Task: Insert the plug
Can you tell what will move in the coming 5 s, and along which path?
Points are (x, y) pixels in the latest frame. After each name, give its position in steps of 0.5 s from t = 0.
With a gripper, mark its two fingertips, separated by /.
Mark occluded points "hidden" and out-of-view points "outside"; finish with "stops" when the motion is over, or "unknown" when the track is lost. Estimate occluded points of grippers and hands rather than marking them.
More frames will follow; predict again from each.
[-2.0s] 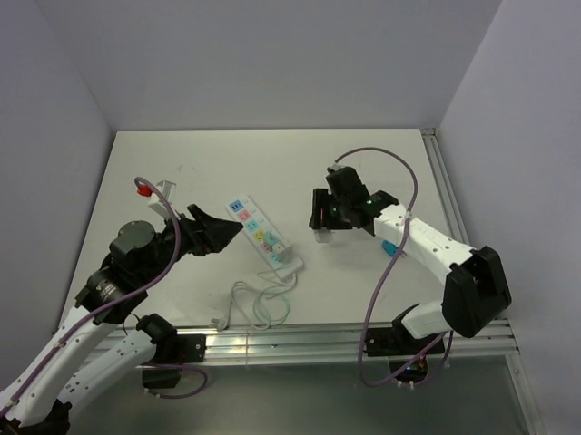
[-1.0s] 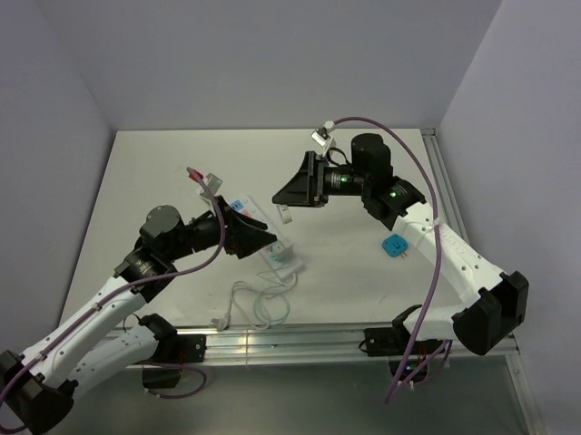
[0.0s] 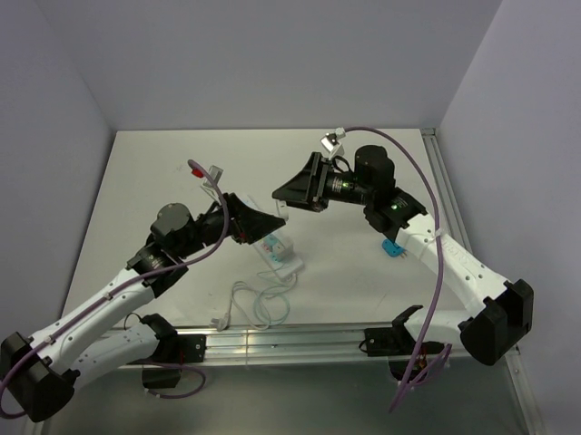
white plug adapter: (282, 209) (278, 208) (274, 206) (271, 206) (260, 198) (255, 198) (255, 199) (255, 199) (252, 202) (255, 206) (255, 208)
robot's left gripper: (273, 217)/(284, 220) (277, 216)/(287, 217) (277, 214)/(285, 215) (272, 216)/(282, 217) (259, 209)/(272, 211) (252, 208)/(268, 210) (249, 210)/(266, 212) (249, 210)/(266, 212) (240, 212)/(263, 215) (194, 204)/(219, 193) (185, 216)/(210, 198)
robot's right gripper: (273, 193)/(281, 200) (268, 192)/(276, 199) (265, 192)/(273, 198) (267, 193)/(276, 199) (269, 189)/(286, 197) (251, 183)/(266, 188) (254, 191)/(266, 194) (252, 196)/(264, 198) (249, 199)/(253, 200) stops

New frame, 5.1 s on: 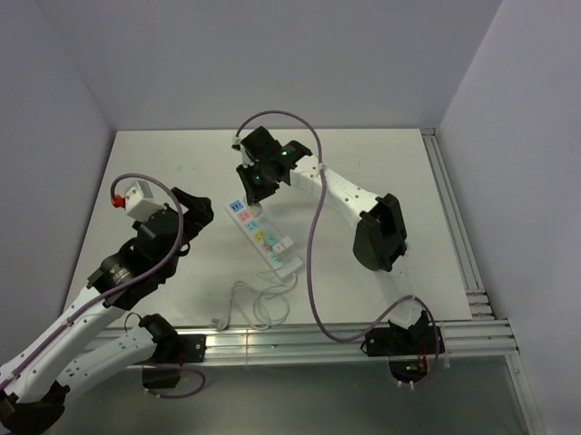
white plug adapter: (255, 208) (259, 213) (258, 214) (257, 214) (255, 215) (254, 216) (255, 216) (254, 217) (254, 217) (254, 218) (255, 221)
robot's right gripper: (249, 203)/(253, 201) (254, 215)/(258, 213) (254, 215)/(258, 213) (251, 216)/(255, 214) (250, 215)/(254, 213) (250, 216)/(254, 213) (251, 218)/(255, 216) (251, 218)/(255, 216) (249, 219)/(253, 216) (243, 219)/(247, 217) (242, 218)/(246, 216)

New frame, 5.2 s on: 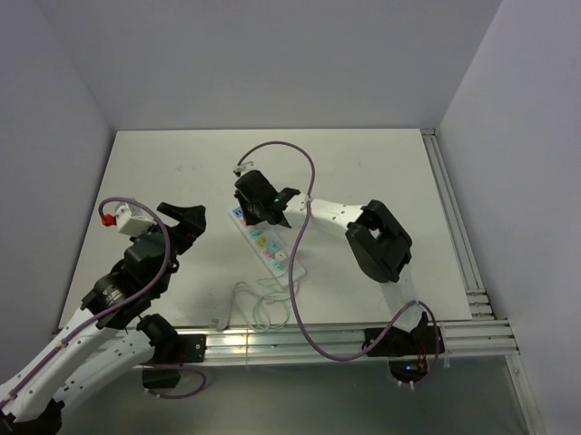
white plug adapter: (256, 223) (261, 226) (266, 230) (271, 233) (272, 231) (274, 229) (277, 228) (280, 225) (285, 224) (294, 226) (293, 228)
white power strip with coloured sockets: (267, 244) (270, 246) (274, 249) (277, 251) (281, 248) (284, 246) (286, 244) (289, 242) (295, 241) (303, 243) (304, 248)
robot's left gripper: (181, 225)/(201, 207) (189, 225)/(209, 209) (194, 225)/(213, 209) (212, 222)/(224, 215) (246, 221)/(248, 221) (258, 227)/(258, 227) (267, 235)/(267, 235) (262, 225)/(264, 224) (251, 213)/(256, 212) (248, 212)/(254, 209) (235, 209)/(254, 203)
robot's right gripper: (247, 218)/(251, 217) (252, 221)/(256, 221) (258, 224)/(262, 224) (267, 223)/(270, 223) (269, 222)/(271, 222) (271, 220)/(273, 221) (271, 220)/(273, 221) (274, 218)/(276, 220) (283, 210)/(287, 211) (289, 213)/(293, 213) (284, 224)/(288, 224)

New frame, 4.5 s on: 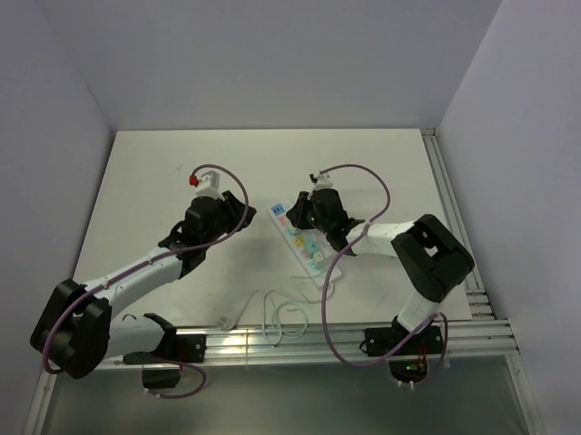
white plug adapter: (294, 227) (293, 228) (286, 216) (285, 208) (286, 205) (280, 205) (277, 208) (278, 208) (280, 208) (288, 212) (295, 232)
robot's left gripper: (247, 212)/(254, 209) (235, 209)/(254, 203) (236, 210)/(253, 207) (246, 216)/(259, 216) (259, 219)/(261, 229) (276, 213)/(275, 224) (275, 211)/(274, 218) (274, 208)/(275, 209) (263, 208)/(272, 214) (234, 210)/(251, 206) (232, 215)/(250, 209)
robot's right gripper: (288, 214)/(292, 214) (284, 224)/(288, 224) (276, 198)/(281, 198) (274, 209)/(278, 209) (282, 189)/(283, 190) (270, 195)/(271, 196) (268, 193)/(269, 193) (267, 186)/(268, 186) (272, 192)/(275, 191) (283, 206)/(287, 205) (282, 215)/(286, 213)

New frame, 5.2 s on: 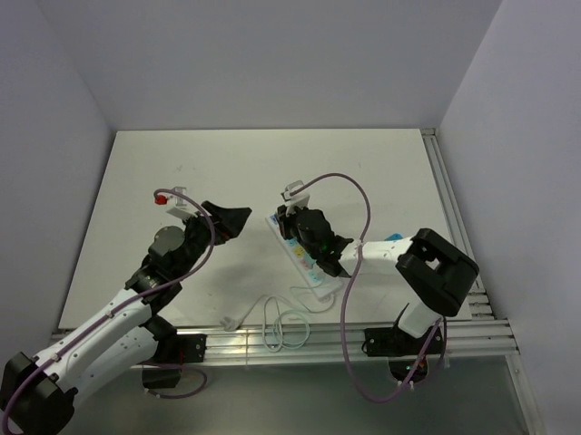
white power strip with coloured sockets: (304, 254) (304, 254) (304, 254) (304, 254) (304, 255) (303, 255) (302, 257) (294, 263) (291, 267) (291, 271) (292, 273)
robot's left gripper: (231, 214)/(248, 209) (230, 213)/(247, 207) (231, 214)/(248, 208) (231, 214)/(248, 208) (230, 213)/(247, 207) (231, 213)/(248, 207) (231, 213)/(248, 207) (231, 214)/(248, 208) (238, 218)/(242, 216) (251, 238)/(251, 238) (259, 251)/(259, 251)
robot's right gripper: (277, 213)/(281, 210) (279, 205)/(284, 203) (280, 206)/(284, 204) (281, 210)/(285, 208) (279, 211)/(284, 209) (278, 214)/(283, 212) (279, 216)/(283, 215) (270, 224)/(274, 222) (268, 229)/(272, 228) (265, 232)/(269, 230) (264, 233)/(268, 231)

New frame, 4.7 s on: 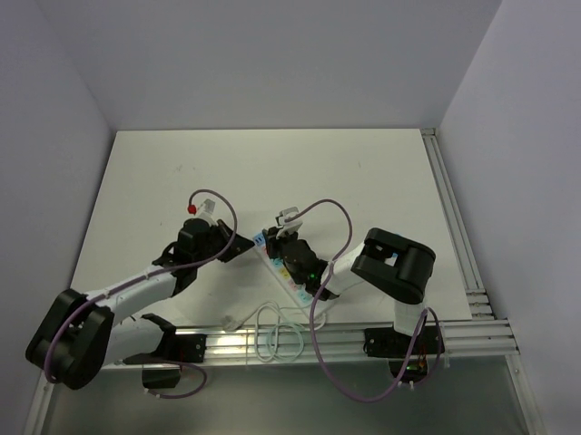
white power strip with coloured sockets: (291, 273) (292, 273) (293, 275) (293, 276) (293, 277) (291, 281) (278, 260) (277, 257) (279, 258) stops
robot's left gripper: (253, 243)/(253, 243) (260, 250)/(260, 250) (266, 248)/(266, 248) (265, 246)/(265, 246) (262, 241)/(262, 241) (245, 243)/(249, 240) (235, 238)/(235, 238) (251, 248)/(251, 248) (255, 251)/(256, 251) (260, 249)/(260, 249) (262, 248)/(262, 248)
robot's right gripper: (265, 233)/(269, 231) (263, 233)/(268, 231) (264, 233)/(268, 231) (263, 232)/(267, 230) (266, 235)/(270, 234) (261, 236)/(265, 235) (246, 219)/(251, 218) (245, 218)/(249, 217) (245, 218)/(249, 217) (246, 219)/(250, 218) (251, 230)/(262, 225)

